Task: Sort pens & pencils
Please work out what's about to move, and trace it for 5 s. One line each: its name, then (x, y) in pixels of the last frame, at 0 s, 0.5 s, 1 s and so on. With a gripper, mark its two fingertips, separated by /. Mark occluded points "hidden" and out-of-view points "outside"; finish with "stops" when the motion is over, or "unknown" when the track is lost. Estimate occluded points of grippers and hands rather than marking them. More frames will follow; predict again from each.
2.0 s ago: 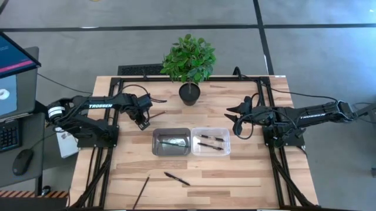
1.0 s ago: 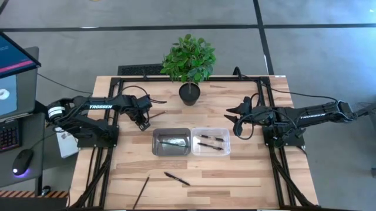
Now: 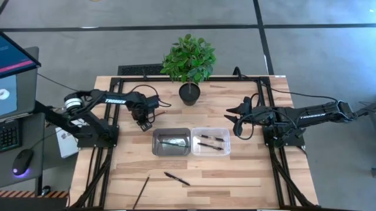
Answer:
reddish-brown pencil: (153, 117) (153, 117) (153, 117) (153, 117) (153, 117) (152, 116) (152, 115) (153, 112) (154, 111) (166, 114) (173, 118)
robot's left gripper: (140, 122)/(142, 124) (139, 123)/(141, 125) (138, 123)/(140, 126) (138, 124)/(139, 126) (139, 122)/(141, 124) (140, 123)/(141, 123) (140, 123)/(141, 124) (143, 120)/(143, 120) (148, 120)/(148, 120) (162, 123)/(162, 123) (169, 124)/(169, 125)
robot's right gripper: (224, 116)/(226, 110) (224, 116)/(226, 110) (224, 116)/(226, 110) (224, 116)/(226, 110) (224, 116)/(226, 110) (224, 116)/(226, 110) (224, 116)/(226, 110) (224, 116)/(226, 110) (222, 113)/(224, 108) (218, 110)/(220, 106) (205, 124)/(205, 116)

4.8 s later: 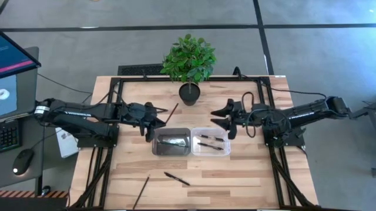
reddish-brown pencil: (170, 117) (177, 120) (178, 120) (178, 121) (178, 123) (178, 124) (179, 124) (179, 124) (179, 125) (178, 125) (181, 128)
robot's left gripper: (166, 123)/(166, 124) (174, 126)/(174, 126) (175, 128)/(175, 128) (176, 128)/(176, 128) (176, 130)/(176, 130) (176, 130)/(176, 130) (176, 130)/(176, 130) (176, 130)/(176, 130) (175, 131)/(175, 131) (172, 133)/(171, 135) (164, 129)/(164, 132)
robot's right gripper: (211, 120)/(211, 113) (192, 125)/(193, 116) (179, 126)/(180, 118) (179, 126)/(179, 119) (178, 123)/(179, 117) (178, 122)/(179, 117) (178, 124)/(178, 120) (178, 123)/(178, 121) (178, 123)/(178, 122) (179, 124)/(179, 123) (181, 128)/(181, 126)

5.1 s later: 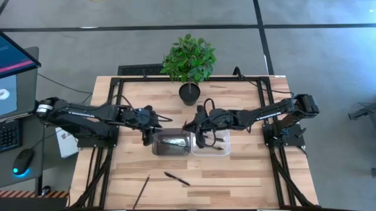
reddish-brown pencil: (182, 129) (183, 132) (179, 138) stops
robot's left gripper: (162, 127)/(163, 130) (154, 119)/(155, 122) (150, 118)/(151, 121) (150, 118)/(150, 121) (149, 118)/(150, 121) (149, 120)/(150, 123) (149, 121)/(150, 124) (149, 121)/(150, 124) (149, 120)/(150, 123) (149, 119)/(151, 125) (159, 132)/(157, 139)
robot's right gripper: (182, 129)/(182, 127) (182, 133)/(182, 132) (178, 137)/(178, 135) (180, 142)/(180, 141) (178, 143)/(178, 140) (179, 138)/(179, 135) (200, 136)/(201, 132) (226, 136)/(228, 133) (230, 135)/(232, 132) (230, 132)/(232, 129) (230, 131)/(232, 128)

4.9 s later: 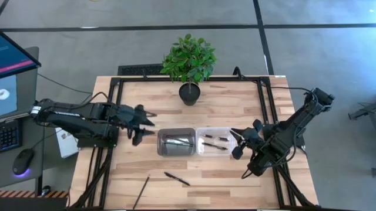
black pen: (177, 179) (177, 179) (177, 179) (177, 179) (177, 179) (177, 179) (177, 179) (177, 179) (177, 179) (178, 166) (178, 149)
robot's left gripper: (156, 126)/(156, 133) (165, 147)/(163, 154) (170, 160)/(167, 165) (172, 172)/(169, 177) (171, 175)/(168, 180) (172, 173)/(169, 178) (171, 174)/(168, 179) (170, 175)/(169, 177) (170, 175)/(169, 177) (169, 173)/(169, 173) (173, 155)/(173, 156)
robot's right gripper: (230, 131)/(232, 129) (229, 130)/(231, 128) (228, 129)/(230, 126) (228, 131)/(230, 128) (228, 132)/(230, 130) (228, 133)/(230, 130) (228, 134)/(230, 131) (228, 134)/(230, 131) (228, 134)/(230, 132) (227, 135)/(229, 132) (221, 136)/(223, 133)

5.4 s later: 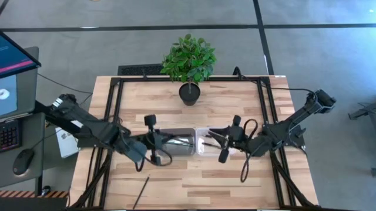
black pen: (178, 136) (180, 131) (182, 126) (183, 127) (184, 128) (184, 128) (189, 127) (202, 132) (214, 135) (216, 138) (215, 144)
robot's left gripper: (173, 134)/(173, 135) (177, 126)/(177, 127) (178, 123)/(179, 124) (180, 127)/(180, 128) (180, 127)/(180, 128) (179, 127)/(180, 128) (180, 130)/(180, 134) (165, 128)/(166, 133) (161, 127)/(162, 132) stops
robot's right gripper: (208, 132)/(210, 129) (199, 133)/(201, 125) (193, 132)/(196, 120) (185, 134)/(187, 123) (185, 133)/(187, 123) (185, 127)/(186, 124) (185, 128)/(186, 125) (193, 133)/(194, 131) (209, 139)/(210, 137) (217, 141)/(218, 139) (215, 147)/(216, 145)

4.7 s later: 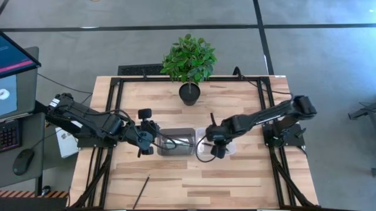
robot's left gripper: (160, 128)/(160, 132) (160, 128)/(161, 132) (159, 131)/(159, 135) (154, 134)/(155, 139) (142, 155)/(144, 159) (134, 186)/(137, 190) (128, 204)/(132, 207) (130, 208)/(134, 210) stops
robot's right gripper: (217, 144)/(217, 142) (215, 148)/(216, 145) (205, 141)/(207, 137) (210, 137)/(211, 132) (215, 130)/(216, 126) stops

